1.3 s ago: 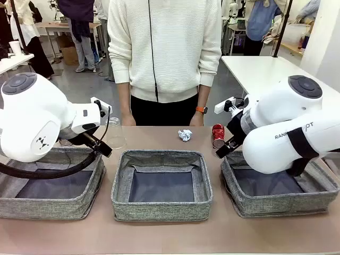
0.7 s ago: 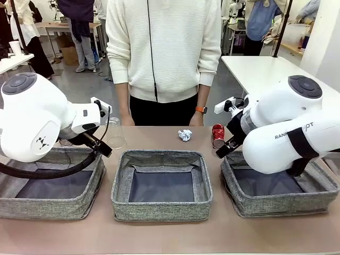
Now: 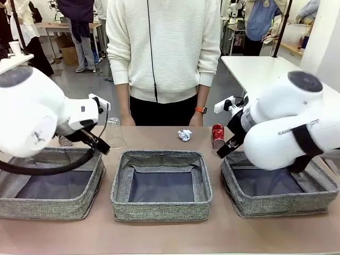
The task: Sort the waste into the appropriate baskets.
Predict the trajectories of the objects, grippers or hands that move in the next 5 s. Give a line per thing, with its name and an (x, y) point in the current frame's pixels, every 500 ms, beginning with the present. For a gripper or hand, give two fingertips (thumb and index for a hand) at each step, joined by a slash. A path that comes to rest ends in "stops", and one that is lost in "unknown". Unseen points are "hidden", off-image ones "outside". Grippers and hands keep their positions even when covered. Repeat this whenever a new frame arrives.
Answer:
hand on the right: (191, 131)/(195, 139) (191, 131)/(195, 139) (190, 131)/(195, 139) (190, 131)/(194, 139) (190, 130)/(194, 138) (191, 127)/(196, 136) (196, 117)/(206, 126) (201, 106)/(216, 116) stops
robot's left gripper: (108, 154)/(90, 143) (82, 122)/(63, 107) (82, 123)/(62, 109) (41, 102)/(46, 111) outside outside outside outside stops
robot's right gripper: (236, 143)/(219, 156) (269, 105)/(244, 117) (270, 107)/(245, 119) (288, 89)/(273, 81) outside (334, 118)/outside outside outside outside (334, 120)/outside (258, 140)/(238, 123)

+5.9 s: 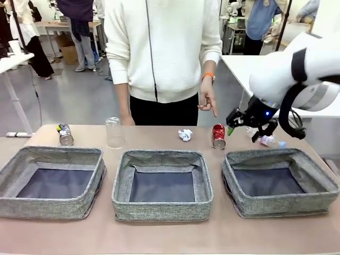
crushed red soda can: (218, 137) (218, 137) (218, 137) (218, 137) (219, 137) (219, 137) (227, 127) (236, 115) (228, 131) (219, 147) (189, 135)
hand on the left: (133, 130)/(129, 138) (133, 130)/(129, 138) (133, 131)/(129, 138) (133, 131)/(129, 138) (133, 131)/(129, 138) (133, 131)/(129, 138) (132, 131)/(128, 139) (131, 132)/(127, 139) (126, 133)/(122, 140) (121, 134)/(117, 141) (123, 134)/(118, 141)
hand on the right: (201, 106)/(216, 117) (200, 107)/(215, 117) (200, 107)/(214, 118) (199, 107)/(214, 118) (199, 107)/(214, 118) (199, 107)/(214, 118) (196, 108)/(208, 118) (193, 108)/(202, 118) (190, 117)/(197, 126) (187, 126)/(192, 133) (190, 131)/(193, 138)
robot's right gripper: (251, 141)/(228, 134) (241, 137)/(220, 133) (230, 139)/(210, 135) (228, 141)/(209, 138) (225, 142)/(211, 139) (221, 141)/(215, 140) (221, 141)/(215, 140) (236, 122)/(230, 120) (218, 154)/(210, 152) (221, 155)/(212, 153) (195, 149)/(186, 149)

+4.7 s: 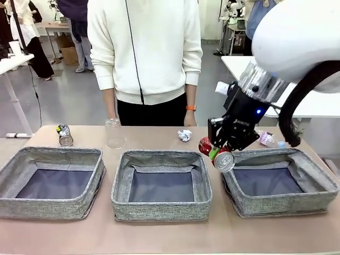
crushed red soda can: (216, 154) (171, 122) (157, 91) (167, 65) (157, 54) stops
hand on the left: (120, 134)/(115, 141) (125, 134)/(121, 141) (145, 134)/(141, 141) (142, 132)/(138, 139) (135, 133)/(131, 140) (133, 132)/(129, 140) (133, 132)/(128, 140) (130, 129)/(125, 136) (110, 114)/(102, 121) (91, 110)/(79, 123) (85, 116)/(72, 135)
hand on the right: (185, 129)/(190, 137) (192, 132)/(196, 140) (206, 135)/(208, 142) (203, 137)/(205, 144) (194, 133)/(197, 141) stops
robot's right gripper: (219, 159)/(211, 157) (178, 131)/(168, 131) (164, 94)/(152, 95) (175, 67)/(163, 68) (164, 57)/(153, 57) stops

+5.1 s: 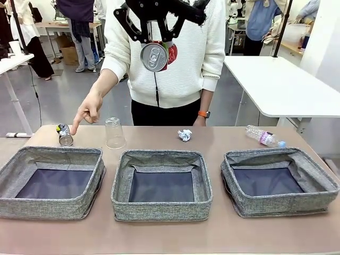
crushed red soda can: (159, 56) (93, 84) (73, 108) (64, 130) (55, 152) (63, 179) (63, 184) stops
hand on the left: (86, 116)/(72, 135) (85, 116)/(71, 135) (85, 116)/(71, 135) (85, 116)/(72, 135) (86, 116)/(72, 135) (86, 116)/(72, 135) (95, 117)/(85, 132) (118, 127)/(111, 136) (122, 131)/(117, 138) (122, 133)/(117, 140) (131, 133)/(126, 140)
hand on the right: (194, 132)/(197, 140) (194, 133)/(197, 141) (194, 133)/(197, 141) (194, 132)/(197, 140) (194, 132)/(197, 140) (194, 133)/(197, 141) (192, 133)/(196, 141) (187, 132)/(191, 140) (184, 131)/(188, 139) (182, 130)/(186, 138) (190, 132)/(193, 140)
robot's right gripper: (165, 59)/(154, 59) (122, 72)/(110, 71) (56, 134)/(43, 135) (64, 153)/(53, 156) (60, 155)/(51, 157) (63, 153)/(45, 157) (72, 143)/(40, 148) (70, 126)/(35, 122) (93, 71)/(55, 36) (84, 88)/(45, 62) (126, 66)/(120, 11)

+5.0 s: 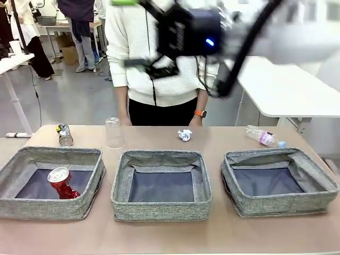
hand on the left: (131, 133)/(126, 140) (140, 133)/(135, 141) (141, 134)/(137, 141) (141, 134)/(137, 141) (140, 134)/(136, 141) (139, 133)/(135, 141) (139, 133)/(135, 141) (139, 130)/(136, 136) (141, 115)/(141, 119) (133, 105)/(123, 114) (133, 105)/(122, 115)
hand on the right: (190, 132)/(193, 140) (200, 134)/(203, 141) (201, 134)/(203, 142) (200, 134)/(203, 141) (199, 134)/(202, 141) (199, 133)/(201, 141) (198, 133)/(201, 141) (198, 133)/(201, 141) (197, 134)/(199, 141) stops
robot's left gripper: outside outside outside/(7, 126) outside/(14, 126) stops
robot's right gripper: (126, 66)/(120, 11) (212, 97)/(215, 59) (266, 65)/(271, 21) (271, 65)/(276, 20) (272, 75)/(277, 30) (313, 126)/(314, 86) (306, 119)/(308, 78) stops

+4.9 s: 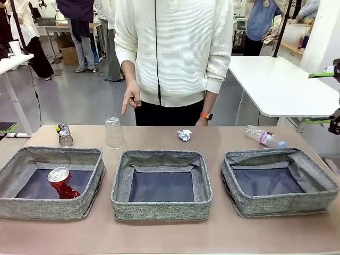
hand on the left: (133, 105)/(122, 115) (132, 105)/(121, 115) (132, 106)/(121, 116) (132, 106)/(121, 117) (132, 106)/(121, 117) (133, 107)/(123, 118) (133, 107)/(124, 118) (133, 107)/(124, 118) (133, 107)/(124, 118) (133, 107)/(124, 118) (133, 111)/(132, 119)
robot's left gripper: outside/(13, 126) (16, 93)/(42, 112) (60, 108)/(64, 101) (60, 110)/(67, 105) (80, 128)/(88, 120) (98, 127)/(103, 118) (108, 132)/(112, 124) (116, 136)/(120, 128) (117, 139)/(120, 132) (118, 137)/(120, 133) (115, 133)/(116, 129)

